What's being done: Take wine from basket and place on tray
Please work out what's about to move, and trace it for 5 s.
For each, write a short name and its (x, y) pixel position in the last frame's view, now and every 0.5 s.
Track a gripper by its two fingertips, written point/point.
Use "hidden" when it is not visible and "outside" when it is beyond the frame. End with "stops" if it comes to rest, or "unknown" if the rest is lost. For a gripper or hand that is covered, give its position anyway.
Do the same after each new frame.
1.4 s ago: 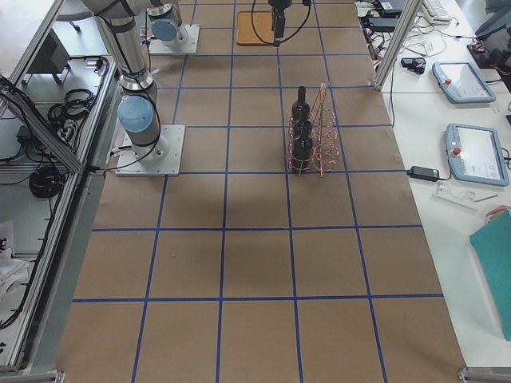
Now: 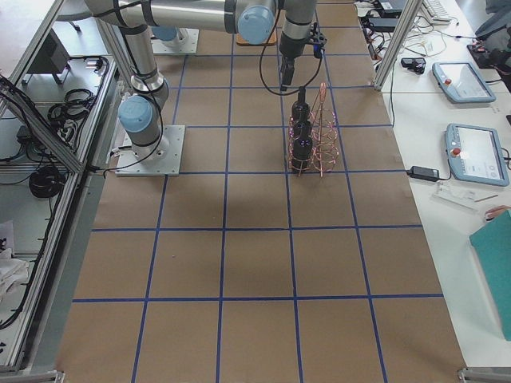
dark wine bottle: (302, 134) (302, 134) (302, 134) (302, 134) (302, 134) (299, 129) (285, 108) (271, 87) (259, 67) (254, 51) (253, 50)
robot's right gripper: (283, 73)/(283, 90) (295, 94)/(295, 111) (299, 103)/(300, 120) (301, 108)/(301, 120) (303, 111)/(304, 120) (302, 113)/(303, 120) (304, 107)/(305, 113) (291, 73)/(291, 79) (259, 37)/(258, 42) (253, 23)/(251, 27) (253, 27)/(250, 30)

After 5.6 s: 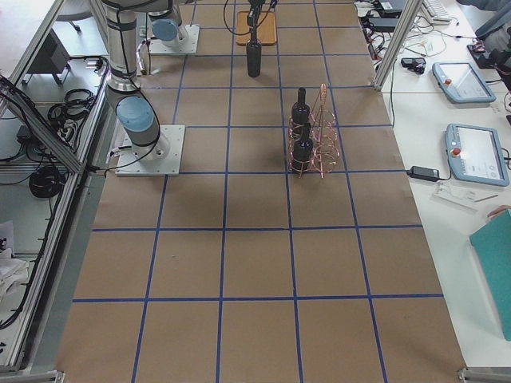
dark wine bottle: (254, 54) (254, 54) (254, 54) (254, 54) (254, 54) (254, 54) (254, 54) (254, 54) (254, 54) (253, 54) (259, 42)
robot's left gripper: outside outside outside outside outside (259, 2)/(258, 12) (257, 15)/(255, 26) (254, 22)/(252, 33) (254, 27)/(252, 37) (254, 31)/(253, 37) (255, 31)/(254, 35)
robot's right gripper: (255, 30)/(252, 34) (266, 19)/(261, 31) (273, 29)/(273, 44) (272, 43)/(276, 58) stops

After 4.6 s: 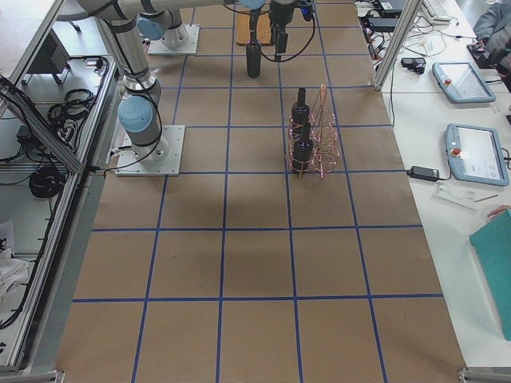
dark wine bottle: (253, 54) (261, 37) (268, 20) (270, 7) (264, 4) (258, 7) (258, 10) stops
robot's left gripper: (254, 32)/(253, 36) (256, 29)/(255, 33) (267, 0)/(266, 4) outside outside outside outside outside outside outside outside

